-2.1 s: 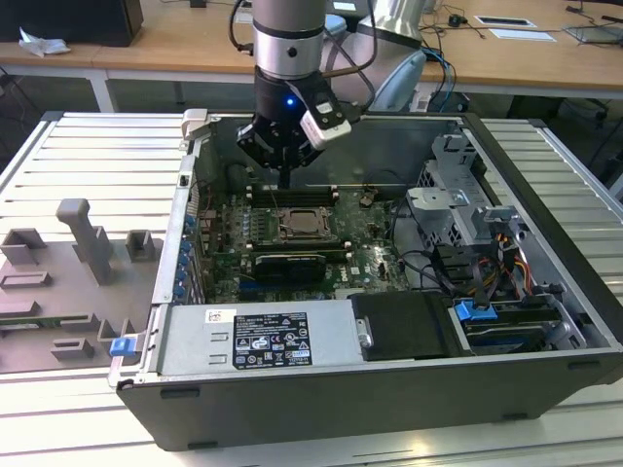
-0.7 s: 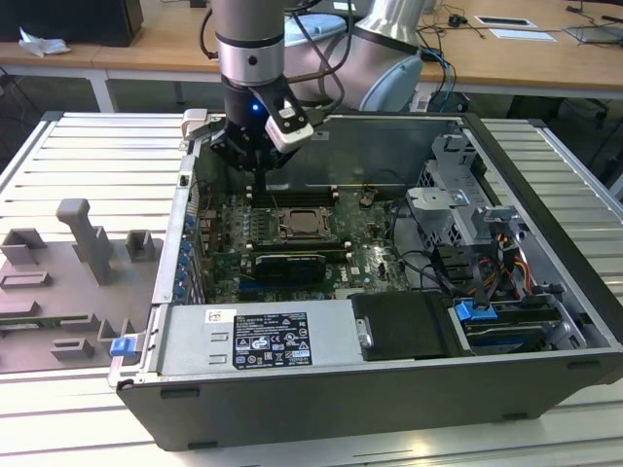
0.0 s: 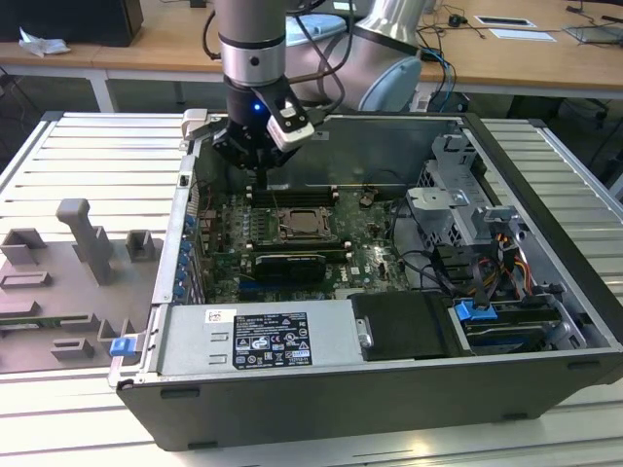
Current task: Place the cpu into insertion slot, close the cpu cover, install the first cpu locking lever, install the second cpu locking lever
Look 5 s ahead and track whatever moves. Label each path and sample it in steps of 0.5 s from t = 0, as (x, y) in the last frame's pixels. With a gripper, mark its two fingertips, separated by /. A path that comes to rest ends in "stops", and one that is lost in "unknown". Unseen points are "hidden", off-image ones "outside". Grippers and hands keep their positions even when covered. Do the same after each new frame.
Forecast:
first metal CPU locking lever: (274, 197) (285, 198) (292, 199) (294, 199) (297, 199) (299, 199) (299, 200) (300, 202) (301, 204) stops
gripper: (261, 189)/(261, 189) (271, 190)/(271, 190) (288, 191)/(287, 191) (295, 191)/(295, 191) (295, 192)/(295, 192) (299, 195)/(299, 195) (304, 196)/(304, 196) (309, 197)/(309, 197) (310, 201)/(310, 201) (311, 204)/(311, 204) (311, 206)/(311, 206)

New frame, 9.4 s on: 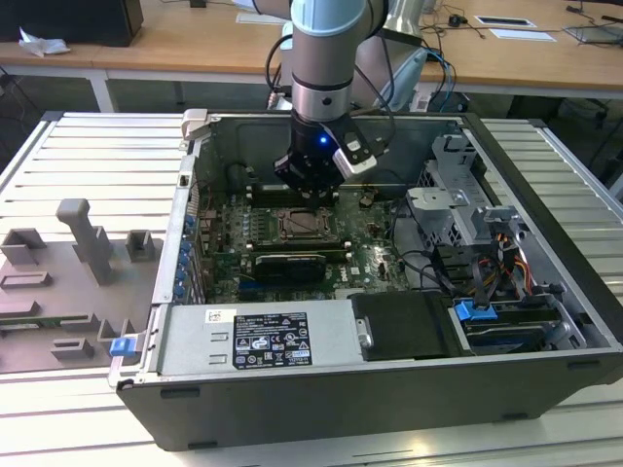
gripper: (313, 209)/(312, 209) (313, 210)/(312, 210) (313, 209)/(313, 209) (314, 199)/(314, 199) (315, 202)/(315, 202) (316, 209)/(316, 209) (317, 215)/(317, 215) (317, 218)/(317, 218) (317, 222)/(317, 222) (318, 225)/(318, 226) (306, 231)/(306, 231)

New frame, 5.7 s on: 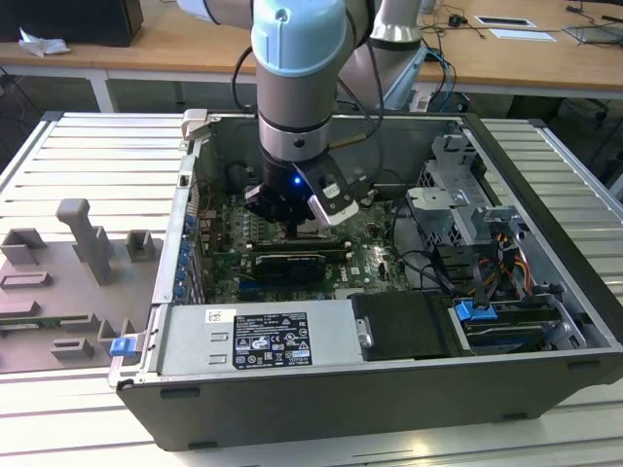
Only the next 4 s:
gripper: (292, 236)/(292, 236) (289, 236)/(289, 236) (288, 241)/(287, 241) (284, 241)/(284, 241) (281, 241)/(280, 241) (279, 241)/(278, 241) (279, 241)/(278, 241) (278, 241)/(277, 241) (277, 235)/(277, 235)

